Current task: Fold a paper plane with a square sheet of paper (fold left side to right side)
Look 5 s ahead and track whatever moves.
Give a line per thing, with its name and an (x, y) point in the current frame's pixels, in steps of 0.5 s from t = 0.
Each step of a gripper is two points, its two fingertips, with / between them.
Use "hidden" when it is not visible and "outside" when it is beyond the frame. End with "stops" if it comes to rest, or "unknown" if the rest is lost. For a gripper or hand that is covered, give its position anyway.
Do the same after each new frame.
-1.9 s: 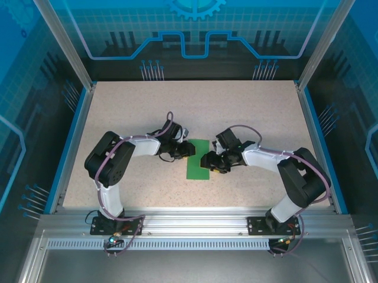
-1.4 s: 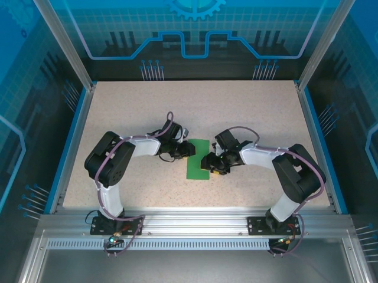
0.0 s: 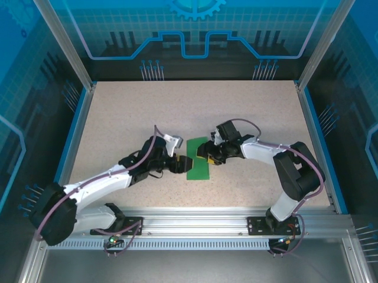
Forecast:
robot's left gripper: (183, 158)/(193, 162) (195, 172)/(206, 183) (200, 170)/(208, 178) (201, 171)/(201, 171) (198, 169)/(198, 169) (194, 166)/(195, 167) (193, 167)/(194, 167) stops
robot's right gripper: (197, 156)/(205, 160) (196, 151)/(203, 156) (196, 151)/(203, 155) (196, 151)/(204, 155) (210, 144)/(218, 147) (212, 175)/(212, 175) (206, 177)/(206, 177) (209, 178)/(209, 178) stops

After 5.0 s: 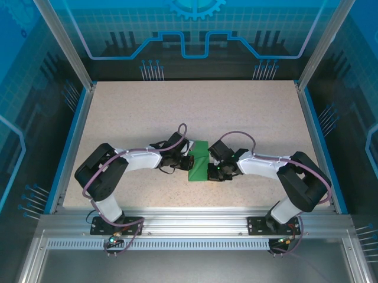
robot's left gripper: (191, 165)/(191, 165) (191, 165)/(192, 165) (192, 165)/(192, 165) (192, 165)/(192, 165) (192, 165)/(193, 165) (193, 165)/(193, 165) (191, 165)/(194, 165) (191, 163)/(195, 164) (196, 173)/(199, 173) (195, 174)/(198, 175) (193, 175)/(196, 175)
robot's right gripper: (211, 178)/(211, 178) (211, 178)/(211, 178) (211, 176)/(211, 176) (202, 162)/(202, 162) (198, 161)/(198, 161) (201, 163)/(201, 163) stops

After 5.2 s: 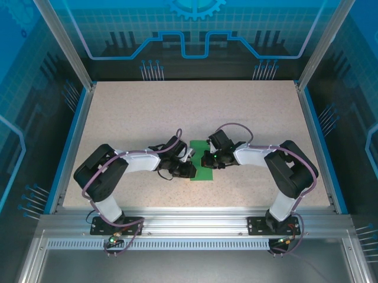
robot's right gripper: (203, 164)/(203, 164) (203, 163)/(203, 163) (198, 165)/(198, 165) (198, 169)/(198, 169) (199, 169)/(199, 169) (206, 165)/(206, 165) (212, 161)/(212, 161) (213, 157)/(213, 157) (204, 164)/(204, 164) stops

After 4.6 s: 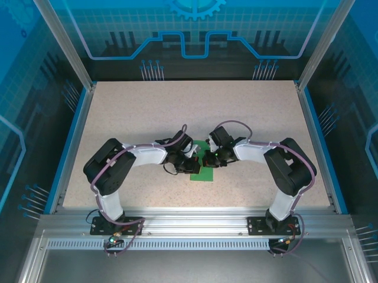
robot's left gripper: (199, 173)/(199, 173) (198, 173)/(198, 173) (197, 174)/(197, 174) (194, 176)/(194, 176) (190, 176)/(190, 176) (186, 178)/(186, 178) (178, 174)/(184, 173) (187, 163)/(193, 163) (194, 160)/(196, 160) (194, 159)/(194, 159) (192, 158)/(193, 158)
robot's right gripper: (204, 165)/(204, 165) (204, 165)/(204, 165) (204, 165)/(204, 165) (205, 166)/(205, 166) (205, 166)/(205, 166) (205, 166)/(205, 166) (204, 157)/(208, 157) (211, 160)/(223, 160) (214, 167)/(227, 168) (209, 166)/(221, 168) (201, 163)/(211, 165)

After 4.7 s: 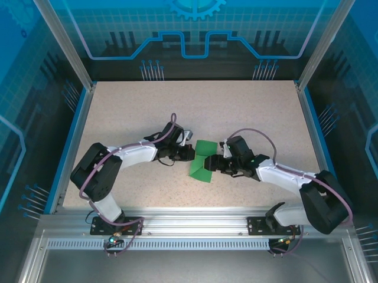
green folded paper: (203, 161) (203, 160) (203, 160) (202, 157) (199, 144) (196, 131) (195, 132) (194, 134) (190, 136) (185, 143) (184, 151)
robot's left gripper: (193, 157)/(194, 157) (192, 158)/(192, 158) (191, 158)/(193, 158) (176, 151)/(188, 150) (170, 138)/(180, 139) (181, 138)/(185, 144) (186, 141)/(187, 145) (187, 142)/(187, 142) (184, 144)/(184, 144) (184, 152)/(184, 152) (180, 155)/(180, 155)
robot's right gripper: (205, 165)/(216, 167) (199, 162)/(208, 165) (199, 161)/(201, 162) (200, 158)/(200, 158) (205, 139)/(205, 139) (196, 141)/(196, 141) (194, 142)/(194, 142) (194, 143)/(194, 141) (207, 145)/(213, 139) (234, 150)/(256, 149) (246, 151)/(270, 152)

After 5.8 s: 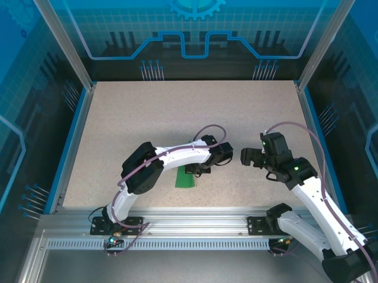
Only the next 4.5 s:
green folded paper: (186, 165) (188, 167) (188, 167) (188, 167) (188, 167) (189, 167) (189, 168) (191, 167) (193, 167) (194, 166)
robot's left gripper: (190, 170)/(190, 170) (192, 169)/(204, 170) (181, 155)/(197, 153) (167, 163)/(180, 158) (171, 168)/(183, 162) (173, 172)/(184, 166) (175, 173)/(185, 168) (178, 174)/(184, 171) (184, 175)/(185, 174) (185, 173)/(186, 173)
robot's right gripper: (246, 154)/(269, 155) (245, 155)/(268, 156) (232, 157)/(252, 158) (199, 159)/(212, 159) (188, 152)/(197, 152) (189, 153)/(198, 153) (189, 154)/(198, 154) (189, 154)/(199, 153) (195, 153)/(207, 150) (189, 188)/(200, 174)

